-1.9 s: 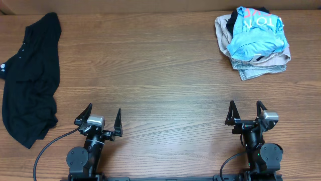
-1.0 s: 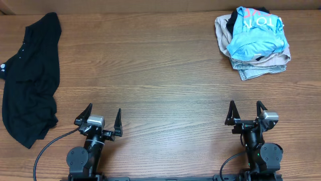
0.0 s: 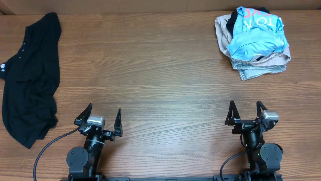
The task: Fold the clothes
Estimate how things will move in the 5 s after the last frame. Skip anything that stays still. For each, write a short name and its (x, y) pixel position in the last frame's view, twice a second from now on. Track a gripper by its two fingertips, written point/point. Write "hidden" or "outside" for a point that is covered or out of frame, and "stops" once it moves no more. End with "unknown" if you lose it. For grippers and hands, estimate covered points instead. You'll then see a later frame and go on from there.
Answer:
robot's left gripper: (92, 104)/(119, 109) (92, 104)/(119, 109) (92, 104)/(119, 109) (92, 104)/(119, 109) (92, 104)/(119, 109) (92, 103)/(119, 108) (98, 102)/(124, 110) (93, 98)/(122, 107) (92, 74)/(121, 85) (100, 60)/(124, 66) (79, 54)/(107, 56)
robot's right gripper: (232, 101)/(258, 102) (232, 101)/(258, 102) (232, 101)/(258, 102) (232, 101)/(258, 102) (232, 101)/(258, 102) (232, 101)/(258, 101) (233, 100)/(259, 100) (240, 100)/(268, 100) (235, 95)/(264, 93) (218, 75)/(241, 73) (195, 64)/(206, 60)

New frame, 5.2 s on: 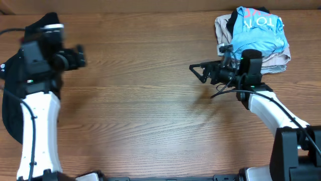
black t-shirt: (32, 80) (32, 80) (32, 80) (32, 80) (32, 80) (32, 80) (32, 80) (32, 80) (67, 70) (110, 56) (145, 43)
robot's left gripper: (49, 52)/(76, 49) (17, 76)/(39, 65) (20, 92)/(38, 79) (20, 81)/(30, 73) (34, 70)/(34, 70) (51, 25)/(59, 23) (19, 72)/(39, 60) (29, 74)/(30, 73) (81, 16)/(81, 16) outside outside
robot's right gripper: (190, 68)/(200, 65) (185, 68)/(196, 65) (186, 68)/(197, 66) (188, 68)/(199, 66) (189, 67)/(199, 66) (195, 65)/(204, 66) (191, 67)/(204, 67) (192, 66)/(205, 66) (217, 71)/(231, 72) (197, 78)/(211, 77) (159, 86)/(172, 80)

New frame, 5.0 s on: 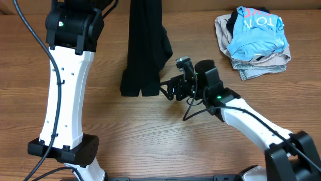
black t-shirt: (145, 43) (148, 42) (145, 41) (141, 50) (128, 53) (137, 60) (135, 61) (138, 32) (138, 35) (135, 53) (139, 52)
robot's left gripper: outside outside outside outside outside outside (26, 14)/(27, 14) outside (44, 3)/(44, 3) (69, 39)/(69, 39) (52, 22)/(52, 22)
robot's right gripper: (159, 86)/(172, 80) (154, 80)/(169, 74) (154, 66)/(171, 59) (154, 72)/(154, 72) (181, 79)/(181, 79) (232, 59)/(232, 59) (244, 50)/(244, 50) (235, 1)/(235, 1) (222, 24)/(222, 24) (215, 51)/(215, 51) (227, 46)/(227, 46)

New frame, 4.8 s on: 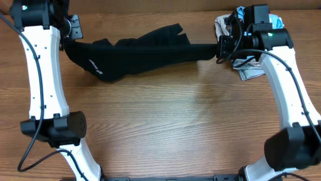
black t-shirt: (136, 53) (140, 50) (136, 50) (144, 16) (141, 33) (140, 56) (144, 66) (145, 80) (144, 84) stops
robot's left gripper: (68, 37)/(68, 37) (19, 22)/(20, 22) (27, 6)/(27, 6) outside (53, 12)/(53, 12) (79, 50)/(79, 50) (89, 91)/(89, 91) (95, 115)/(95, 115) (92, 120)/(106, 116) (91, 107)/(107, 102) (90, 101)/(107, 96)
robot's right gripper: (215, 50)/(215, 50) (250, 59)/(250, 59) (250, 39)/(250, 39) outside (224, 26)/(224, 26) (215, 67)/(215, 67) (213, 107)/(213, 107) (211, 121)/(218, 124) (209, 115)/(218, 119) (200, 113)/(209, 114) (198, 114)/(207, 114)

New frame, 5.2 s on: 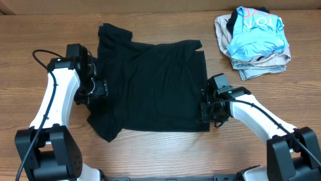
robot's left gripper: (90, 100)/(107, 96) (90, 100)/(107, 96) (90, 100)/(107, 95) (90, 100)/(107, 95) (90, 99)/(107, 95) (90, 100)/(107, 95) (86, 106)/(105, 101) (80, 76)/(103, 72) (95, 73)/(97, 73) (69, 82)/(86, 79) (57, 56)/(83, 49)
robot's right gripper: (199, 117)/(208, 118) (198, 117)/(206, 117) (198, 118)/(205, 118) (201, 120)/(203, 120) (205, 121)/(205, 121) (213, 132)/(214, 132) (212, 134)/(218, 136) (204, 114)/(218, 117) (204, 113)/(217, 116) (203, 110)/(216, 113) (204, 106)/(216, 110)

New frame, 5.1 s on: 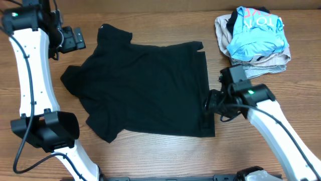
robot's left gripper: (55, 55)/(82, 46) (53, 65)/(82, 55) (62, 101)/(91, 89) (88, 120)/(108, 106) (89, 131)/(106, 117) (91, 128)/(99, 120) (93, 122)/(93, 122) (86, 112)/(87, 112) (86, 109)/(86, 109) (86, 108)/(86, 108) (88, 119)/(88, 119)
robot's right gripper: (205, 104)/(217, 108) (213, 113)/(227, 119) (215, 113)/(235, 122) (214, 112)/(234, 120) (212, 112)/(233, 121) (212, 113)/(232, 121) (212, 112)/(231, 120) (208, 113)/(226, 120) (198, 127)/(212, 134) (202, 136)/(210, 139) (216, 134)/(216, 134)

